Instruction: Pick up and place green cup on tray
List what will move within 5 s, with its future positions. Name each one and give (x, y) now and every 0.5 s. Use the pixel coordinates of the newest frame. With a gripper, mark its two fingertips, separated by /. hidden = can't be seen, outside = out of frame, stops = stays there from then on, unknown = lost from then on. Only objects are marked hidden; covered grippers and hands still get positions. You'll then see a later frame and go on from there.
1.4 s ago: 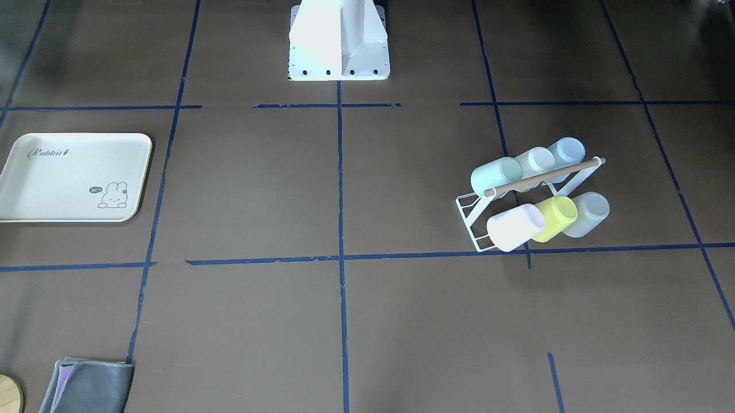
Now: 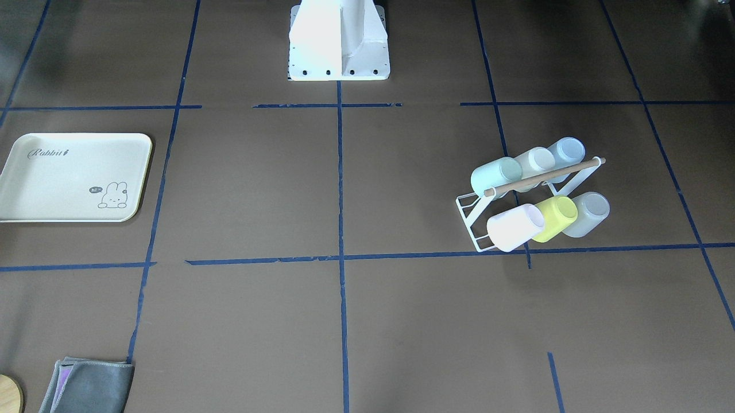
robot's right gripper: outside outside outside outside outside outside (13, 172)/outside (20, 171)/outside (20, 172)/outside (12, 173)/(8, 173) (11, 174)/(9, 175)

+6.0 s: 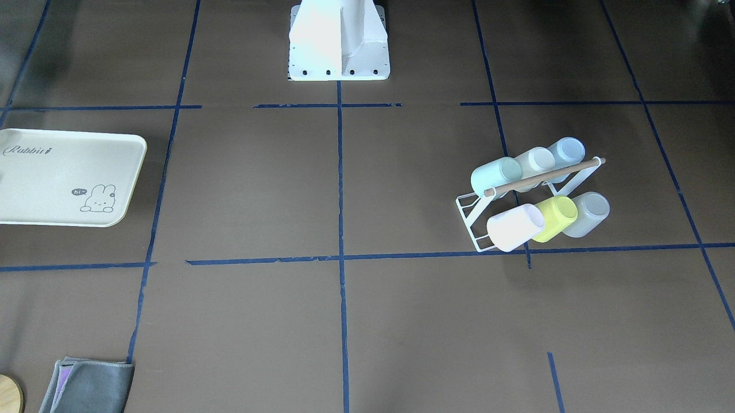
white rabbit tray: (56, 177) (133, 171) (209, 166) (267, 165) (300, 169) (333, 174) (339, 179) stops
robot's left gripper: outside outside outside outside outside outside outside outside outside outside outside/(708, 130)
robot's right gripper: outside outside (94, 155)/(92, 155) (216, 155)/(214, 155) (265, 165)/(263, 165) (269, 166)/(267, 167) (275, 163)/(270, 164) (290, 161)/(256, 164) (276, 165)/(236, 166) (253, 174)/(212, 172) (211, 185)/(167, 184)

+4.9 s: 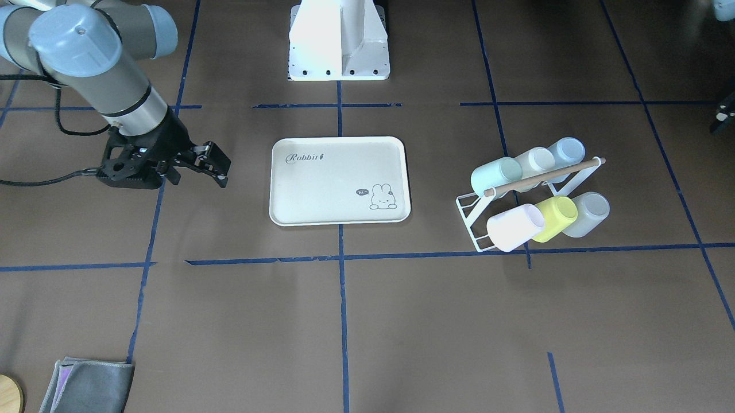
robot's left gripper: outside/(720, 134) outside/(687, 107) (702, 105)/(645, 91) (639, 106)/(602, 96) (552, 98)/(554, 87) (509, 115)/(530, 99) (482, 143)/(508, 125) (474, 164)/(501, 146) (481, 181)/(507, 162) (483, 189)/(509, 170) (485, 190)/(510, 172)
robot's right gripper: (225, 182)/(182, 180) (164, 193)/(116, 194) (108, 199)/(58, 201) (92, 201)/(41, 204) (88, 203)/(38, 204) (80, 206)/(31, 206) (41, 207)/outside (19, 211)/outside stops

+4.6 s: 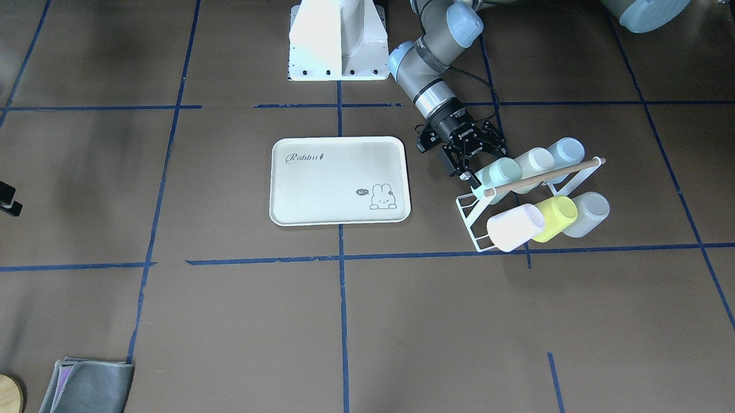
pale green cup: (497, 179) (498, 180) (500, 178) (504, 173) (507, 169) (509, 165) (513, 154) (517, 140) (522, 125) (485, 120) (437, 128)
robot's left gripper: (483, 189)/(509, 171) (486, 190)/(509, 173) (490, 189)/(510, 174) (493, 185)/(514, 170) (499, 178)/(522, 162) (501, 175)/(524, 159) (508, 163)/(531, 147) (522, 149)/(544, 133) (525, 125)/(540, 116) (485, 121)/(479, 119) (445, 120)/(421, 116)

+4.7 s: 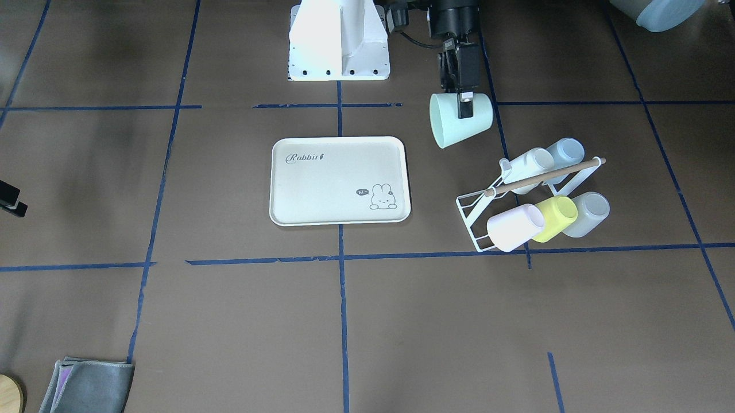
pale green cup: (462, 119) (419, 134) (376, 148) (359, 160) (351, 171) (344, 180) (339, 179) (334, 178) stops
robot's left gripper: (467, 118)/(453, 116) (424, 134)/(396, 127) (387, 159)/(358, 146) (379, 186)/(353, 171) (371, 199)/(347, 183) (355, 191)/(332, 175) (348, 187)/(326, 171) (345, 189)/(322, 172) (348, 190)/(321, 169) (350, 188)/(318, 164) (346, 179)/(312, 154)
robot's right gripper: (24, 212)/outside (23, 211)/outside (13, 213)/outside outside outside stops

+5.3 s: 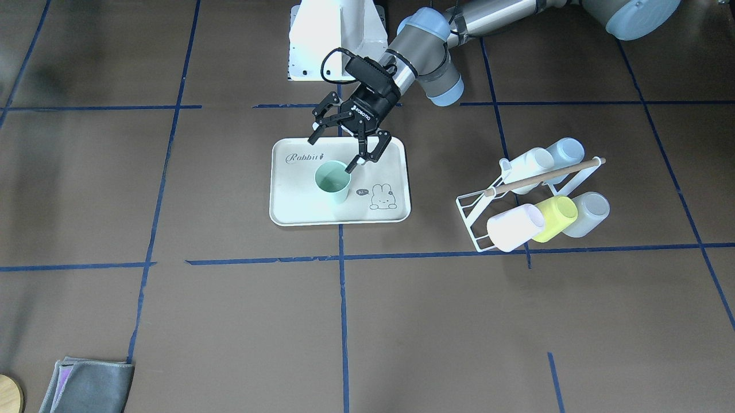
robot's left gripper: (345, 174)/(310, 147) (373, 176)/(336, 144) (456, 173)/(412, 139) (611, 179)/(565, 148) outside/(695, 172) outside outside outside stops

